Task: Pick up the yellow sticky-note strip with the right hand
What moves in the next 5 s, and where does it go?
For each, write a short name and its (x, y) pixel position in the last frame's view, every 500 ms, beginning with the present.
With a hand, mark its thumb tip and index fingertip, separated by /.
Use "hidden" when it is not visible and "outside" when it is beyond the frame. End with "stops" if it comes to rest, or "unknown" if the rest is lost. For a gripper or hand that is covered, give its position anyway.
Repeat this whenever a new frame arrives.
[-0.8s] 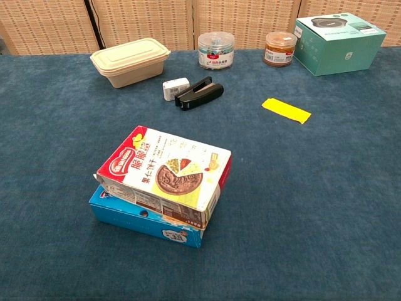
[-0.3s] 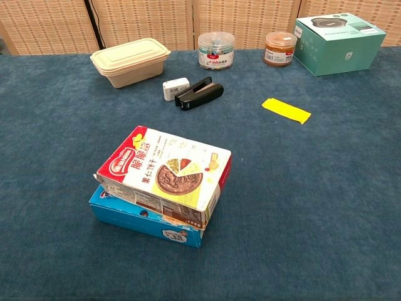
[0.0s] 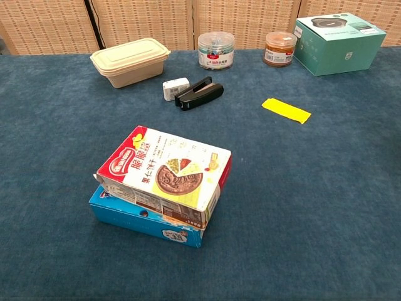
five-fingered robot hand: outside (331, 107)/(289, 45) (305, 115)/(263, 63) (301, 111)/(265, 71) (297, 111)/(266, 82) (296, 123)/(264, 95) (296, 122)/(264, 96) (296, 119)/(266, 96) (296, 119)/(272, 103) (297, 117)/(284, 111) (300, 116)/(294, 114)

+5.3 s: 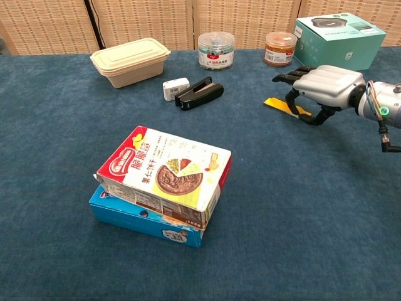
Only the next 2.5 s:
yellow sticky-note strip: (287, 107) (286, 103) (277, 77) (282, 62) (326, 79) (386, 90)
five-fingered robot hand: (300, 116)/(297, 114) (300, 98)/(297, 97) (286, 62)/(283, 61) (289, 41)/(290, 19) (303, 53)/(310, 0) outside

